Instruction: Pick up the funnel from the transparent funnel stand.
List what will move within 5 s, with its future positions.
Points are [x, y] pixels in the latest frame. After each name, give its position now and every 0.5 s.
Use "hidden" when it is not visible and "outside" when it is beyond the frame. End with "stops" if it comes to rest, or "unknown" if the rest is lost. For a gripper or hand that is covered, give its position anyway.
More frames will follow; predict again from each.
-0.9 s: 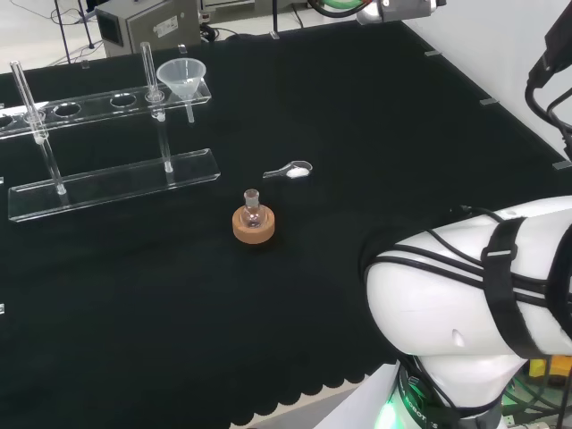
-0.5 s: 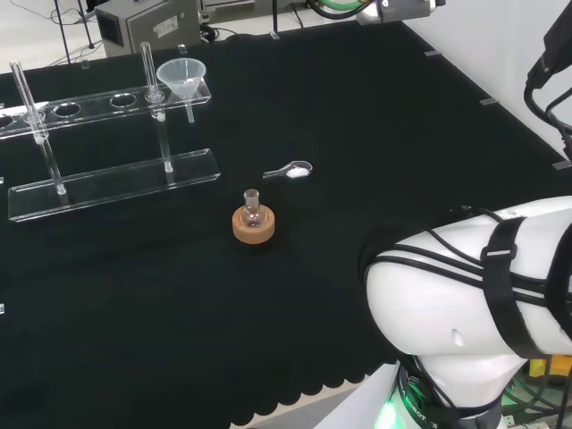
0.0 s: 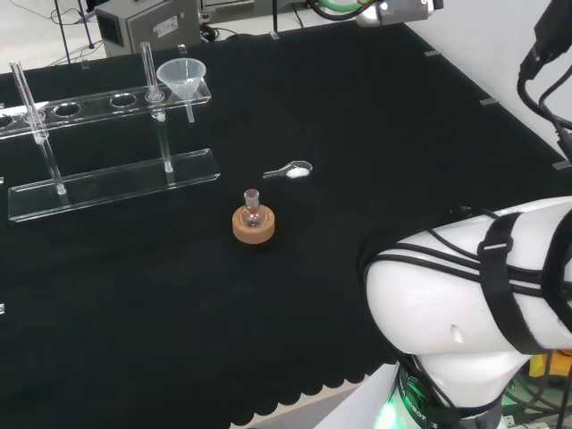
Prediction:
robot's hand: outside outside outside outside [194, 11] [175, 40] [165, 55] [170, 68] [173, 71] [176, 73] [176, 77]

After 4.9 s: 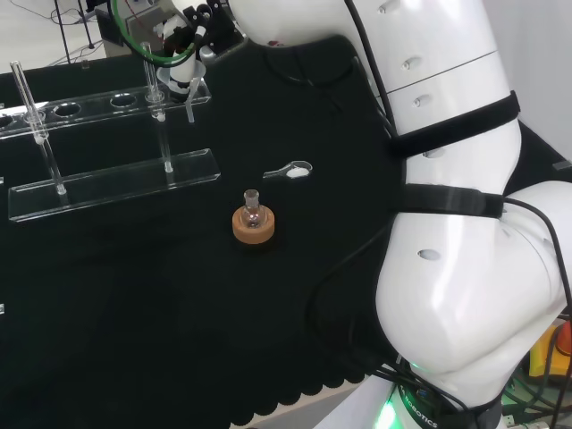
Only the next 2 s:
translucent plastic funnel: [183, 83] [184, 70] [184, 56] [184, 43] [199, 22]
robot's hand: [175, 76] [186, 78] [186, 78] [186, 46] [195, 12]

